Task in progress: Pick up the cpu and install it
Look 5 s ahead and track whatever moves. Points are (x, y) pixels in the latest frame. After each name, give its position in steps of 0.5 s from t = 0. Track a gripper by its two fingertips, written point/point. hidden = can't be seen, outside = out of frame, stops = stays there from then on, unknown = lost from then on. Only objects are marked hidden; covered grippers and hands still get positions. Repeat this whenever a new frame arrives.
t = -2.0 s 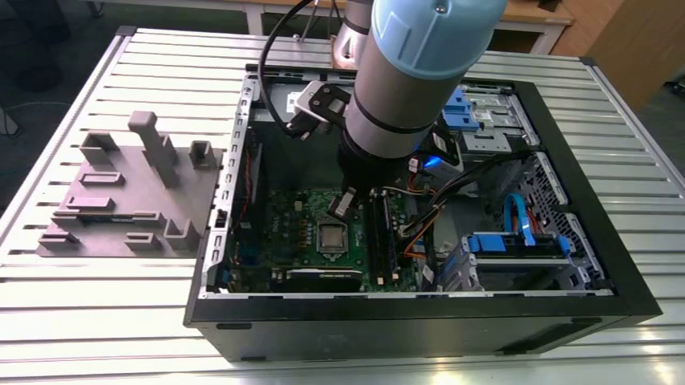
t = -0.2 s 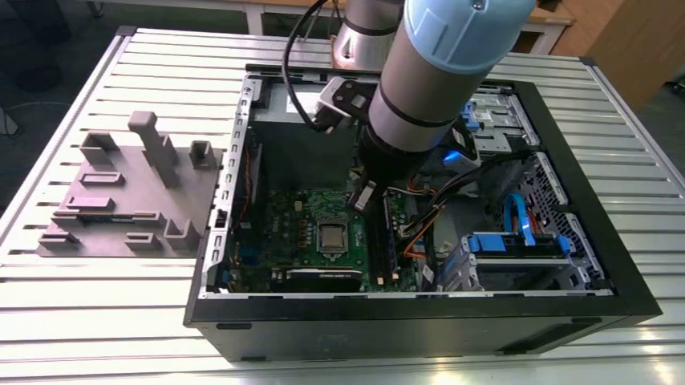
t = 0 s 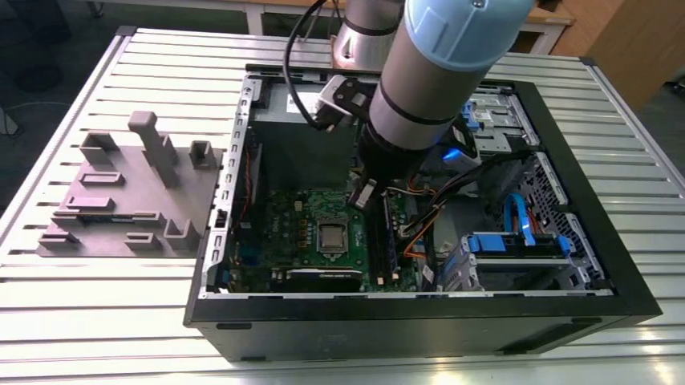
gripper: (368, 202)/(368, 202) (368, 196)/(368, 196) (368, 190)/(368, 191) (368, 188)/(368, 188) (366, 187)/(366, 187) (364, 187)/(364, 188) (364, 189)/(363, 189) (363, 191)/(363, 192) (362, 193)/(362, 193) (362, 197)/(361, 198) (362, 202)/(361, 202)

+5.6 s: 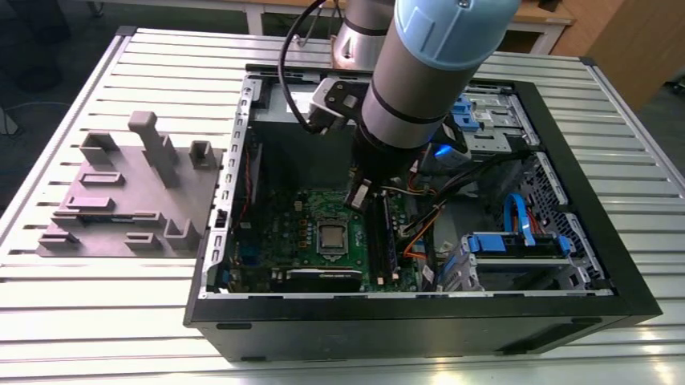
gripper: (362, 202)/(361, 203) (362, 202)/(361, 203) (362, 203)/(361, 203) (360, 204)/(360, 204) (359, 208)/(359, 209) (359, 212)/(359, 212) (358, 213)/(358, 213) (358, 215)/(358, 215) (357, 217)/(357, 217) stops

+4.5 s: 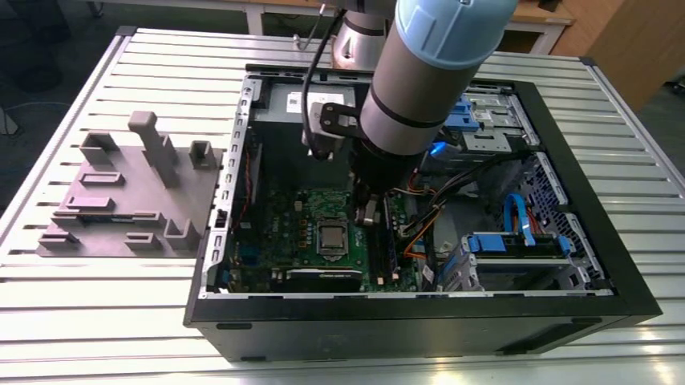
gripper: (357, 219)/(357, 220) (357, 221)/(357, 221) (357, 223)/(357, 224) (356, 225)/(356, 226) (356, 228)/(356, 228) (356, 230)/(356, 230) (356, 232)/(356, 232) (356, 234)/(356, 234) stops

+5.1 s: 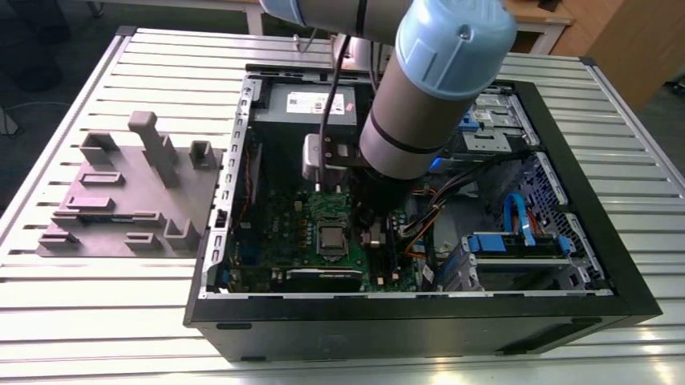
gripper: (356, 239)/(356, 239) (355, 240)/(356, 241) (355, 242)/(355, 242) (355, 244)/(355, 244) (355, 246)/(355, 246) (355, 248)/(355, 248) (355, 250)/(355, 250) stops

